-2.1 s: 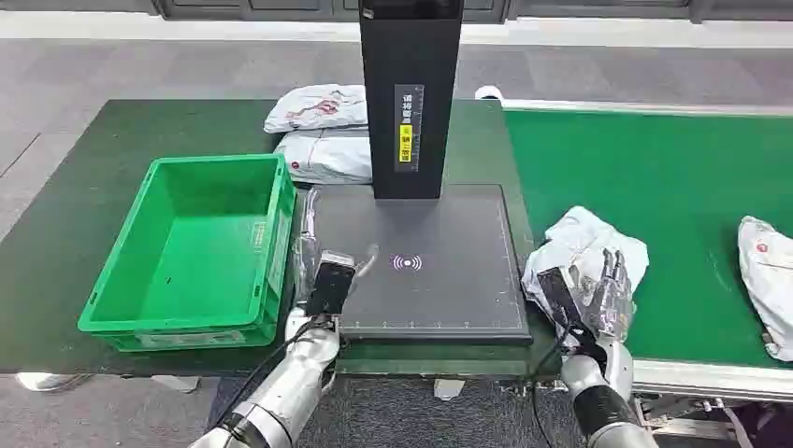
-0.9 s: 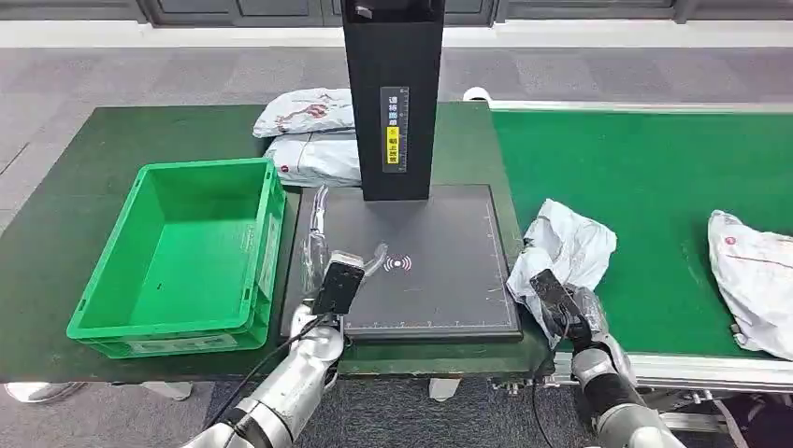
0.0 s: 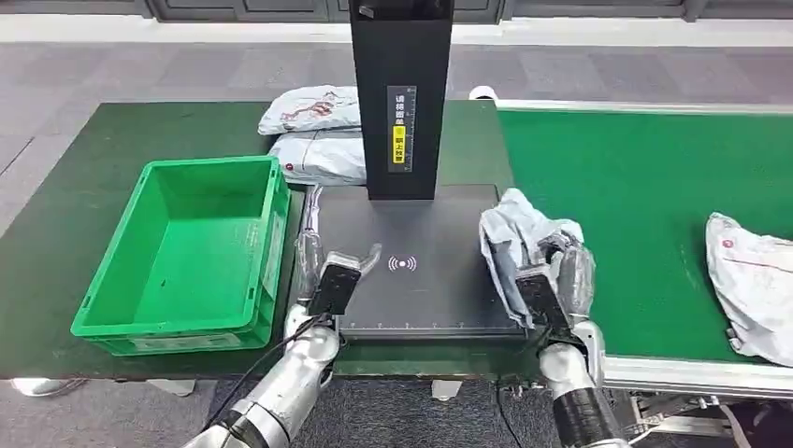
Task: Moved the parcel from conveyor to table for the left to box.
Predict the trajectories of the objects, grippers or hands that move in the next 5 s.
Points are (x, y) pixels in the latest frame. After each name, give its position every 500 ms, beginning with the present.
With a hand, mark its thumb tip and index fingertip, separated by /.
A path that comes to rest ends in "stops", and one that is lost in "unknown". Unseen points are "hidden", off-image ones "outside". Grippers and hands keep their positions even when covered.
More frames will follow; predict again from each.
small white plastic parcel: (527, 254) (426, 266) (398, 276) (406, 266) (415, 277) (419, 280) (421, 264) (276, 188) (163, 160) (99, 204) (201, 211)
torn white parcel with red print: (757, 287) (755, 289) (753, 290) (750, 291) (747, 291) (745, 292) (741, 292) (738, 291) (735, 291) stops
left robot hand: (379, 245)/(317, 186) (378, 236)/(315, 177) (376, 231)/(311, 175) (392, 250)/(343, 187) (411, 285)/(409, 230) (428, 307)/(436, 274) (410, 287)/(414, 261) (284, 208)/(265, 181) (187, 171)/(154, 146) (134, 198)/(99, 176) (251, 202)/(213, 154)
right robot hand: (535, 254)/(554, 238) (435, 257)/(452, 239) (400, 269)/(418, 259) (419, 259)/(440, 214) (487, 255)/(499, 208) (503, 245)/(515, 199) (524, 240)/(540, 192) (526, 249)/(543, 205) (530, 256)/(547, 215) stops

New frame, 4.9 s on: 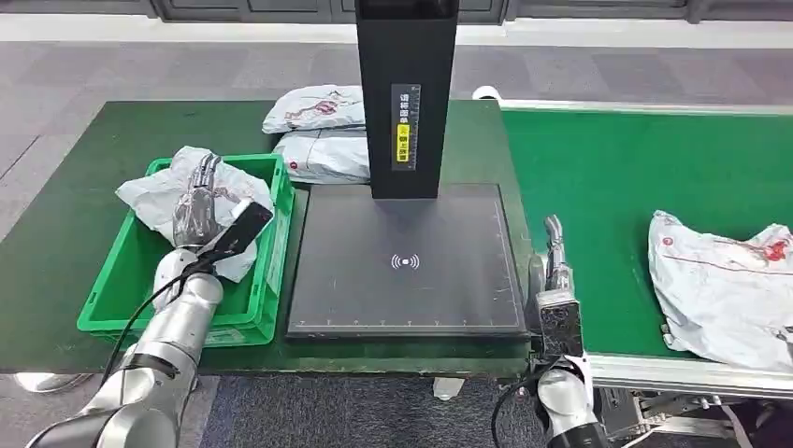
torn white parcel with red print: (730, 292) (727, 293) (725, 293) (721, 293) (716, 295) (710, 295) (704, 295) (686, 288) (659, 276) (637, 267) (634, 268)
left robot hand: (249, 202)/(216, 155) (260, 205)/(204, 150) (266, 189)/(211, 140) (384, 228)/(346, 168) (414, 246)/(379, 181) (409, 248)/(375, 183) (403, 250)/(370, 185) (396, 251)/(362, 186) (387, 250)/(351, 187) (381, 250)/(342, 188) (382, 249)/(342, 188)
right robot hand: (537, 255)/(550, 218) (537, 256)/(551, 217) (540, 255)/(574, 222) (597, 278)/(634, 248) (642, 304)/(698, 298) (627, 308)/(666, 297) (613, 311)/(634, 296) (604, 308)/(619, 293) (599, 302)/(617, 288) (599, 296)/(622, 283) (621, 289)/(659, 276)

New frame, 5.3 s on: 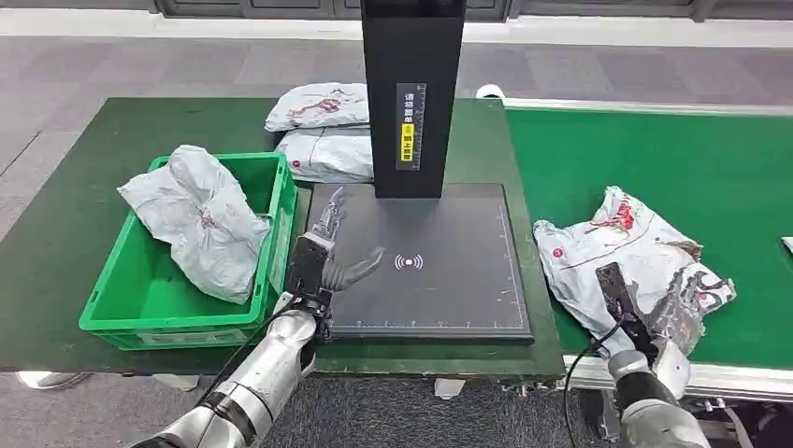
small white plastic parcel: (201, 222) (200, 223) (198, 226) (198, 228) (198, 234) (197, 241) stops
torn white parcel with red print: (632, 269) (631, 271) (615, 271) (605, 265) (600, 224) (535, 196) (446, 237) (375, 270) (384, 275) (420, 277) (433, 303)
white parcel with red and black print: (788, 245) (786, 249) (781, 257) (779, 260) (778, 262) (776, 265) (774, 268) (771, 270) (769, 275) (767, 280) (765, 283)
left robot hand: (383, 249)/(342, 188) (383, 249)/(342, 188) (382, 248)/(341, 188) (378, 250)/(338, 191) (378, 250)/(338, 188) (373, 241)/(331, 182) (373, 229)/(329, 167) (374, 217)/(328, 156) (375, 224)/(332, 162) (387, 257)/(352, 203) (396, 278)/(384, 239)
right robot hand: (634, 285)/(682, 271) (619, 324)/(652, 324) (629, 309)/(657, 314) (606, 295)/(632, 290) (587, 251)/(624, 241) (555, 208)/(576, 193) (451, 242)/(474, 227) (370, 270)/(394, 256) (404, 280)/(429, 265) (470, 256)/(504, 202) (501, 253)/(526, 206)

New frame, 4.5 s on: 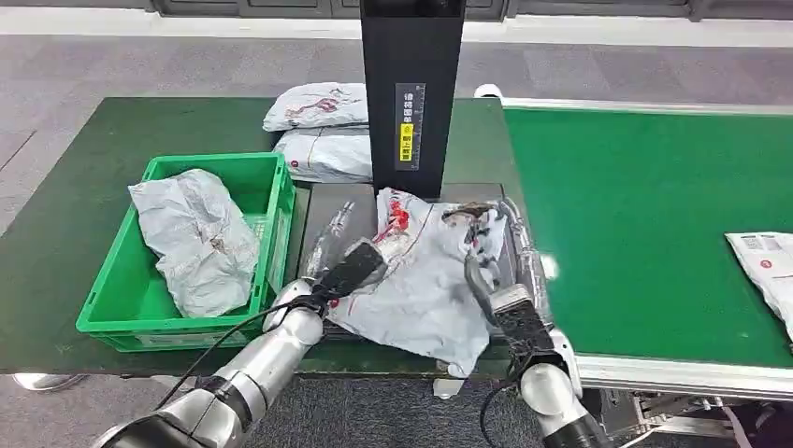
torn white parcel with red print: (420, 277) (433, 303) (435, 294) (346, 175) (199, 172) (139, 217) (136, 229) stops
white parcel with red and black print: (767, 280) (765, 283) (763, 286) (761, 289) (758, 290) (755, 291) (752, 292) (750, 292) (747, 293) stops
left robot hand: (387, 257)/(352, 203) (396, 278)/(384, 239) (395, 267)/(392, 238) (301, 176)/(271, 151) (172, 185)/(132, 165) (145, 222)/(84, 171) (160, 234)/(105, 179) (156, 199)/(61, 174) (268, 216)/(197, 175) (379, 233)/(333, 176) (408, 246)/(373, 182)
right robot hand: (470, 256)/(504, 202) (501, 253)/(526, 206) (531, 252)/(548, 210) (544, 254)/(559, 213) (544, 261)/(559, 226) (549, 272)/(564, 239) (558, 276)/(571, 243) (565, 276)/(582, 243) (614, 288)/(645, 268) (663, 301)/(709, 294) (675, 306)/(724, 304)

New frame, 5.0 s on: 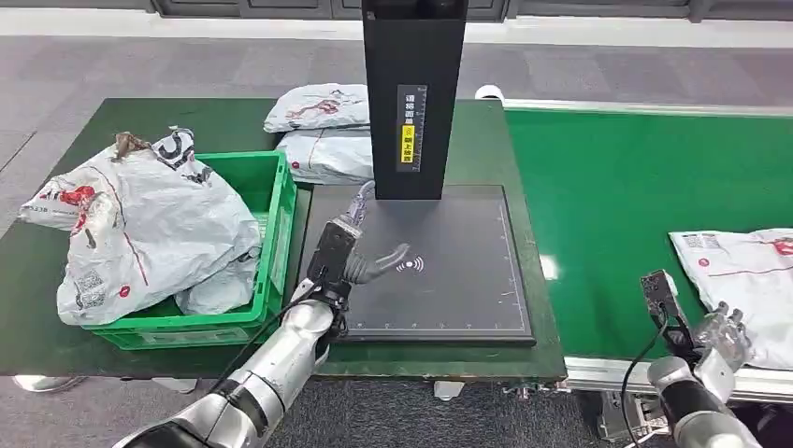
white parcel with red and black print: (742, 295) (739, 295) (737, 296) (733, 296) (730, 296) (727, 296) (724, 296) (721, 296) (717, 296) (714, 296) (703, 295)
left robot hand: (408, 246)/(373, 182) (406, 252)/(370, 188) (404, 258)/(366, 194) (405, 257)/(366, 196) (404, 256)/(366, 197) (404, 256)/(365, 197) (402, 255)/(363, 197) (399, 256)/(361, 197) (392, 256)/(352, 200) (384, 253)/(345, 200) (374, 250)/(334, 199)
right robot hand: (675, 306)/(724, 304) (677, 303)/(722, 302) (679, 301)/(720, 300) (679, 302)/(724, 302) (676, 305)/(720, 305) (675, 306)/(718, 307) (674, 307)/(717, 307) (672, 308)/(714, 308) (672, 311)/(719, 313) (659, 321)/(695, 319) (633, 308)/(655, 301)

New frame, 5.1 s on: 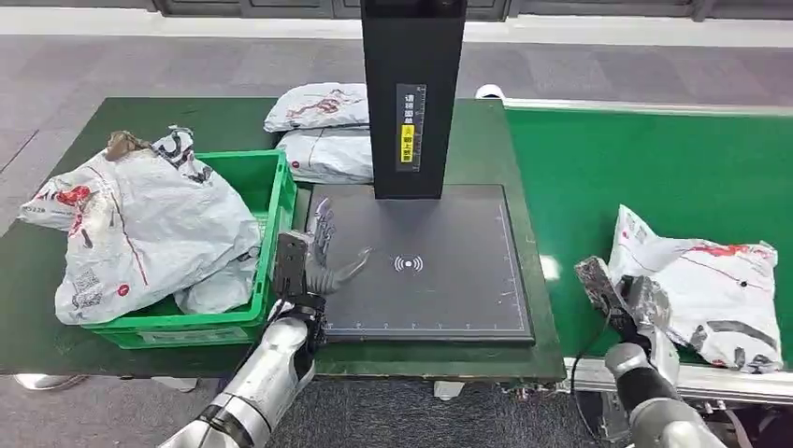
white parcel with red and black print: (694, 293) (682, 293) (677, 293) (670, 293) (663, 293) (659, 293) (645, 291) (623, 280) (605, 261) (616, 267) (610, 266)
left robot hand: (369, 250)/(328, 199) (357, 228)/(309, 178) (354, 219)/(306, 167) (353, 220)/(304, 171) (355, 224)/(306, 176) (358, 226)/(310, 181) (357, 231)/(310, 184) (348, 234)/(302, 186) stops
right robot hand: (617, 287)/(636, 277) (468, 223)/(475, 204) (451, 223)/(461, 200) (525, 213)/(545, 184) (596, 262)/(628, 246) (648, 313)/(685, 311) (645, 312)/(673, 312) (607, 295)/(633, 291) (561, 243)/(586, 228) (501, 191)/(520, 146) (478, 187)/(494, 142)

